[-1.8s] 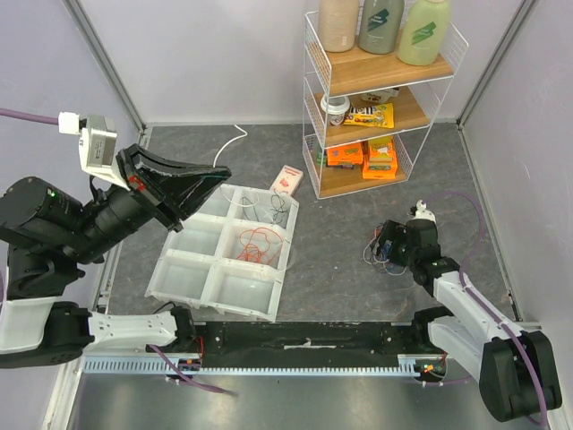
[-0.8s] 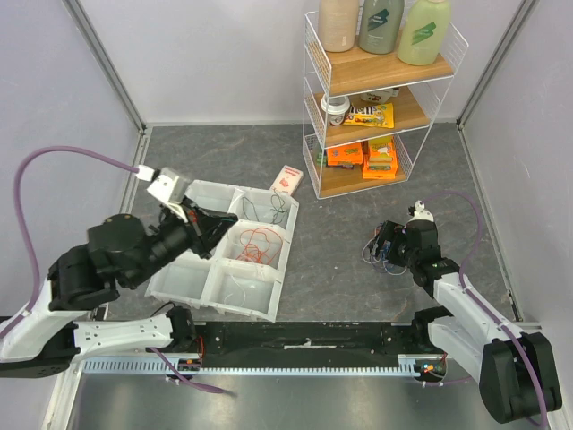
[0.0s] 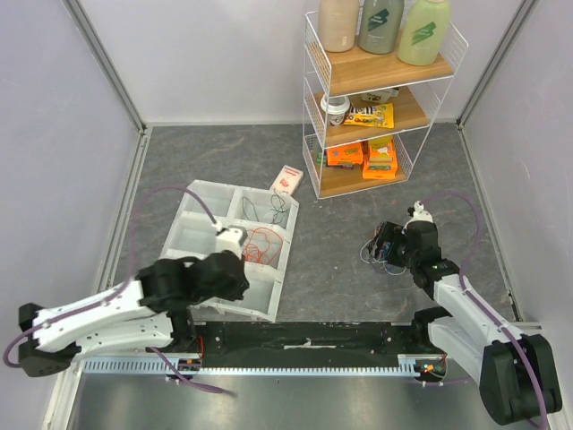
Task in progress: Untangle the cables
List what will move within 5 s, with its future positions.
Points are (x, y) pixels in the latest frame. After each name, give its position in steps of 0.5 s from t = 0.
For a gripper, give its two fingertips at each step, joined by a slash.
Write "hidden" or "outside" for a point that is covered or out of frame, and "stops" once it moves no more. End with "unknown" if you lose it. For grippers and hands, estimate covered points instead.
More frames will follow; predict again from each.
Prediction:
white cable: (378, 256) (365, 262) (351, 269) (351, 273) (357, 274) (357, 267) (348, 257) (310, 241) (307, 234) (332, 228) (340, 216)
light blue cable: (386, 254) (386, 254) (385, 253) (368, 261) (356, 268) (354, 268) (352, 255) (292, 305) (273, 333) (307, 314) (327, 292)
dark purple cable: (389, 255) (380, 258) (371, 261) (368, 259) (368, 257) (368, 257) (357, 259) (353, 263) stops
dark blue-purple cable: (390, 251) (393, 248) (397, 245) (392, 242) (387, 240) (387, 240) (382, 242) (381, 242) (374, 247) (367, 252) (365, 252)
orange-red cable: (382, 240) (383, 239) (385, 239) (381, 237) (379, 236) (379, 236) (374, 236) (372, 236) (368, 240) (364, 244) (362, 242)
robot's left gripper: (247, 284)/(247, 284) (243, 289)/(259, 290) (272, 267)/(288, 272) (319, 269)/(335, 276) (342, 270)/(351, 275) (350, 264)/(350, 264) (358, 250)/(358, 250) (298, 176)/(298, 176) (325, 178)/(325, 178) (347, 176)/(347, 176) (349, 170)/(349, 170)
robot's right gripper: (368, 246)/(392, 253) (367, 246)/(390, 253) (348, 266)/(356, 266) (343, 272)/(360, 273) (364, 259)/(383, 262) (359, 265)/(382, 268) (337, 259)/(358, 259) (363, 257)/(387, 267) (339, 260)/(361, 257) (323, 273)/(331, 254) (310, 275)/(320, 261)

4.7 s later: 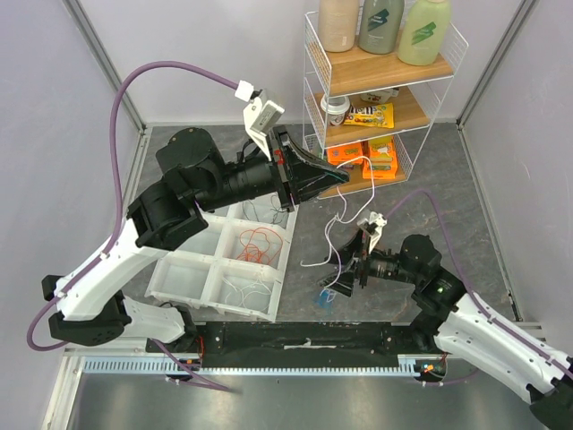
white cable: (341, 221) (340, 212) (338, 204) (336, 199) (312, 199) (275, 203) (246, 203) (243, 199) (217, 211) (205, 209) (235, 248)
light blue cable: (326, 298) (327, 286) (331, 279) (335, 275) (327, 266) (312, 254) (301, 244) stops
robot's left gripper: (350, 174)/(350, 174) (347, 167)/(347, 167) (345, 164)/(345, 164) (342, 163)/(342, 163) (263, 135)/(263, 135) (242, 148)/(242, 148) (227, 165)/(227, 165) (227, 173)/(227, 173) (198, 182)/(198, 182) (190, 177)/(190, 177) (219, 209)/(219, 209)
robot's right gripper: (317, 281)/(323, 261) (334, 264)/(356, 257) (338, 266)/(360, 257) (320, 258)/(334, 252) (361, 251)/(376, 256) (368, 251)/(388, 258) (347, 257)/(370, 258) stops

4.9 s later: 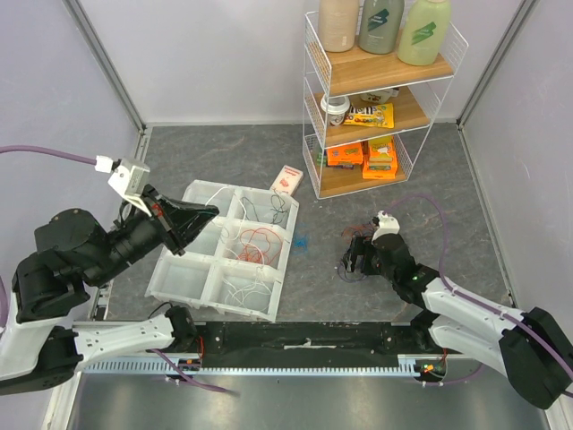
white cable: (235, 244) (238, 288) stops
robot's left gripper: (220, 207)/(220, 207) (240, 265)/(240, 265) (250, 290)/(250, 290) (248, 290)/(265, 290) (212, 291)/(236, 282) (217, 286)/(220, 285) (233, 290)/(244, 287) (255, 257)/(269, 259) (269, 251)/(287, 255) (295, 248)/(311, 253) (303, 242)/(309, 244)

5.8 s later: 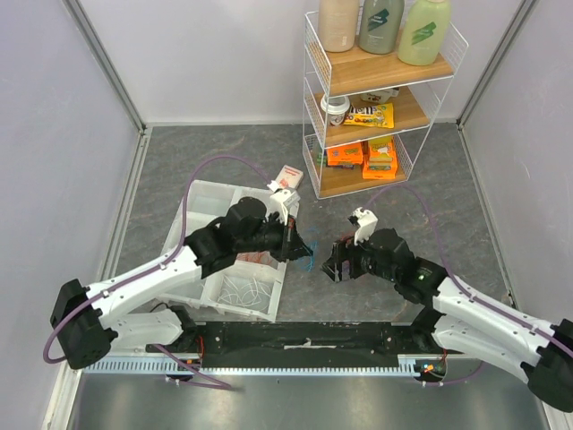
light blue cable: (310, 254) (311, 257) (313, 260) (311, 261) (309, 261) (310, 257) (314, 246) (338, 247) (332, 258) (315, 269) (304, 254)
dark purple cable: (349, 265) (341, 268) (334, 270) (330, 271) stops
dark blue-purple cable: (356, 258) (348, 264) (340, 269) (336, 271) stops
orange-red cable: (350, 251) (343, 258) (337, 263) stops
robot's left gripper: (312, 252)/(312, 252) (314, 259)/(314, 259) (318, 261)/(318, 261) (315, 255)/(315, 255) (313, 255)/(313, 255) (309, 254)/(309, 254) (288, 241)/(288, 241) (255, 223)/(255, 223) (295, 248)/(304, 257) (310, 251)/(318, 260) (285, 237)/(285, 237)
robot's right gripper: (321, 266)/(342, 255) (333, 252)/(357, 243) (315, 267)/(321, 259) (311, 277)/(317, 269) (307, 274)/(313, 268) (316, 265)/(316, 265) (346, 250)/(346, 250) (372, 250)/(372, 250) (343, 264)/(343, 264) (331, 275)/(331, 275) (339, 265)/(339, 265)

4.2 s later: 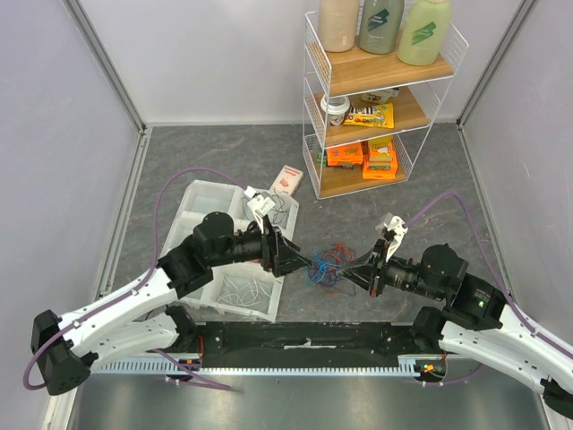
light blue cable: (321, 266) (312, 271) (299, 242) (296, 232) (268, 234) (234, 244) (208, 240) (203, 239) stops
robot's left gripper: (300, 249)/(311, 261) (314, 254)/(314, 254) (257, 226)/(257, 226) (223, 220)/(223, 220) (153, 214)/(153, 214) (210, 213)/(210, 213) (176, 217)/(176, 217) (171, 227)/(193, 215) (175, 228)/(199, 215) (169, 227)/(193, 215) (170, 227)/(196, 217)
robot's right gripper: (336, 270)/(336, 270) (331, 276)/(331, 276) (351, 255)/(351, 255) (381, 247)/(381, 247) (374, 239)/(374, 239) (260, 231)/(260, 231) (214, 236)/(214, 236) (207, 242)/(221, 234) (212, 297)/(222, 281) (209, 301)/(216, 292) (209, 293)/(209, 293)

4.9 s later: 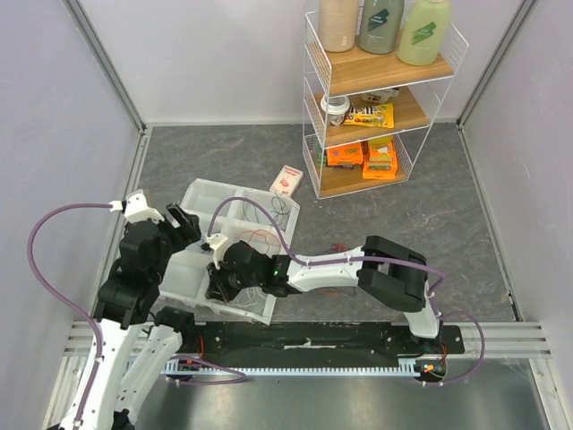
dark purple cable: (327, 271) (327, 271) (327, 271) (327, 271) (327, 271) (327, 272) (318, 266) (295, 249) (283, 229) (283, 217) (287, 235)
dark blue-purple cable: (335, 271) (335, 271) (335, 271) (335, 271) (337, 273) (339, 274) (342, 268) (369, 265) (380, 267) stops
orange-red cable: (337, 262) (337, 262) (337, 262) (337, 262) (337, 263) (337, 264) (344, 261) (367, 258) (379, 261) stops
robot's left gripper: (170, 227)/(195, 216) (172, 226)/(198, 218) (185, 226)/(211, 221) (237, 220)/(255, 221) (291, 253)/(311, 259) (303, 264)/(313, 266) (314, 238)/(314, 238) (273, 208)/(273, 208) (275, 195)/(275, 195) (270, 183)/(270, 183) (278, 187)/(278, 187)
robot's right gripper: (208, 293)/(208, 293) (225, 285)/(225, 285) (234, 291)/(237, 287) (307, 253)/(324, 247) (338, 256)/(352, 255) (345, 261)/(348, 261) (362, 255)/(362, 255) (409, 247)/(409, 247) (348, 237)/(371, 232) (307, 255)/(324, 247) (300, 252)/(314, 247)

